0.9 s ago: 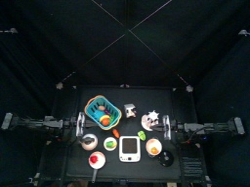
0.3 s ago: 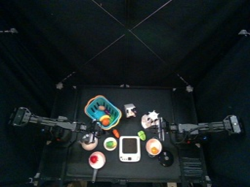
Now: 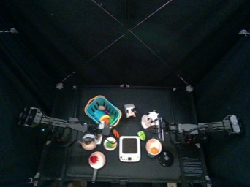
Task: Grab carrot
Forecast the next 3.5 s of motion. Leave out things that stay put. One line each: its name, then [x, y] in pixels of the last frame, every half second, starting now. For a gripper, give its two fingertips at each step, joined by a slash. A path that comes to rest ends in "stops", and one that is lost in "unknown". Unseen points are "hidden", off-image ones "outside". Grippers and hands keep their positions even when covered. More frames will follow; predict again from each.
robot's left gripper: [112, 134]/[111, 139] [119, 127]/[116, 136] [121, 129]/[116, 137] [121, 132]/[116, 139] [121, 130]/[116, 137] [120, 130]/[116, 138] [120, 131]/[117, 137] [121, 131]/[118, 137]

